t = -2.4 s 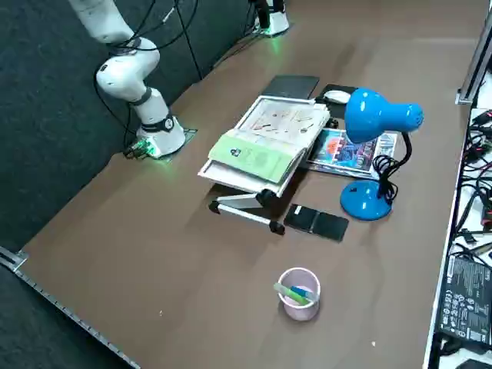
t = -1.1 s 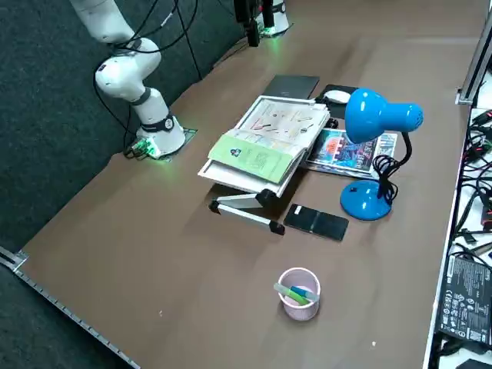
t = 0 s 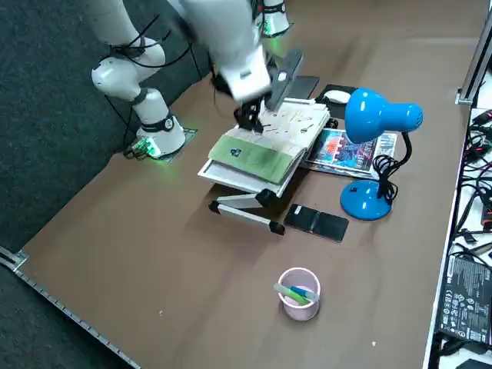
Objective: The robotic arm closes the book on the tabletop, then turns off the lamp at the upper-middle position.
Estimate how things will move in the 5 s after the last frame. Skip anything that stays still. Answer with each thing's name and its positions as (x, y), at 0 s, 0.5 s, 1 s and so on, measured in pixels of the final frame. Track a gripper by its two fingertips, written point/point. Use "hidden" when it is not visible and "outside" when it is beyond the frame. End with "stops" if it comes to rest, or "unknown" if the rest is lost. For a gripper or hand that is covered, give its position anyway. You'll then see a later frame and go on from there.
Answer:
green illustrated book: (269, 139) (269, 139) (269, 139) (269, 139) (269, 139) (269, 139) (269, 137) (271, 132) (273, 128) (275, 125) (277, 121)
black robot gripper: (254, 131)/(260, 129) (253, 142)/(258, 139) (251, 153)/(256, 149) (250, 161)/(254, 156) (249, 162)/(253, 158) (248, 164)/(252, 159) (250, 160)/(254, 155) (259, 146)/(263, 141) (262, 136)/(266, 131) (265, 125)/(268, 121) (269, 116)/(272, 112)

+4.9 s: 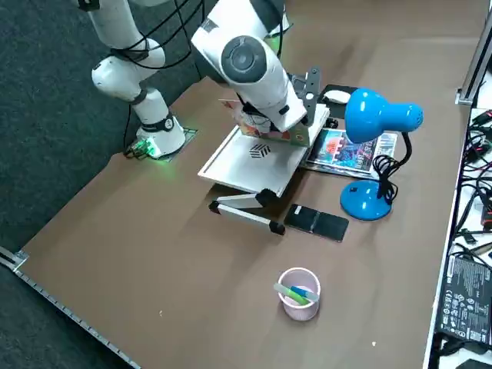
black robot gripper: (268, 117)/(271, 113) (278, 111)/(280, 107) (288, 104)/(290, 101) (295, 101)/(298, 97) (301, 98)/(303, 95) (309, 94)/(311, 91) (317, 90)/(320, 87) (326, 89)/(328, 86) (335, 93)/(337, 90) (343, 108)/(346, 105) (352, 123)/(354, 120)

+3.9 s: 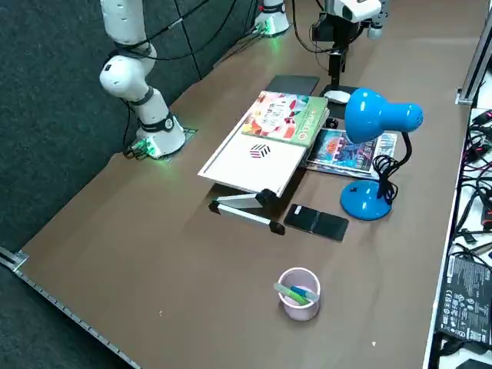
black robot gripper: (334, 91)/(336, 88) (342, 106)/(344, 102) (351, 120)/(353, 117) (359, 135)/(361, 132) (361, 151)/(363, 148) (362, 167)/(365, 164) (359, 176)/(362, 173) (355, 182)/(358, 179) (353, 187)/(356, 184) (351, 191)/(354, 188) (350, 191)/(353, 188)

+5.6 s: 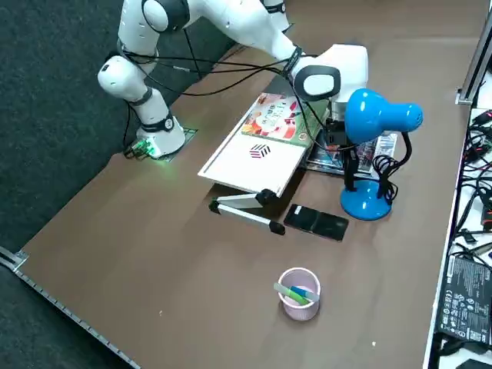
black robot gripper: (349, 191)/(351, 188) (349, 191)/(351, 188) (347, 188)/(349, 185) (344, 185)/(347, 182) (344, 161)/(346, 158) (344, 126)/(346, 123) (344, 91)/(346, 88) (324, 68)/(330, 58) (303, 45)/(314, 29) (288, 28)/(301, 10) (278, 20)/(292, 2)

